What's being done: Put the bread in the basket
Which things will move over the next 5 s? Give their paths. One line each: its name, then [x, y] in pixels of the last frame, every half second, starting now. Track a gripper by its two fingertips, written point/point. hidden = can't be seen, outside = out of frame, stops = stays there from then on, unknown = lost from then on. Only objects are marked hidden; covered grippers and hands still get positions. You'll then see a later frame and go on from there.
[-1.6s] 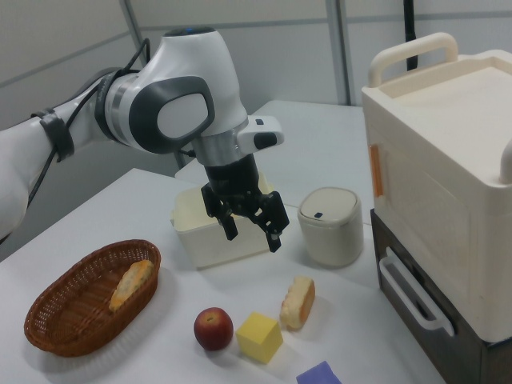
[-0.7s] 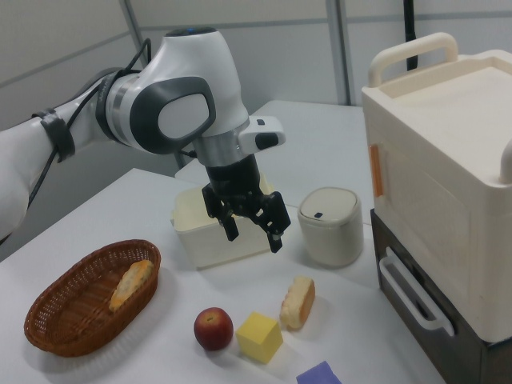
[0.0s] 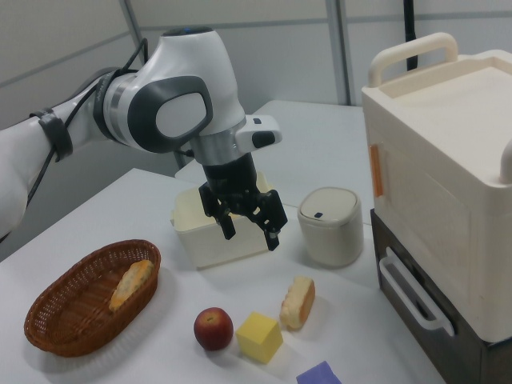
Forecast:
golden bread roll: [298, 302] [298, 302] [298, 302] [298, 302] [298, 302] [298, 302] [270, 284] [239, 264] [208, 244] [142, 230] [101, 276]
gripper: [274, 248]/[234, 238] [273, 248]/[233, 239] [275, 268]/[236, 257] [292, 277]/[254, 266] [304, 284]/[268, 274] [307, 300]/[279, 292] [294, 304]/[291, 303] [281, 277]/[278, 276] [210, 244]/[208, 243] [139, 228]/[137, 228] [91, 234]/[82, 235]

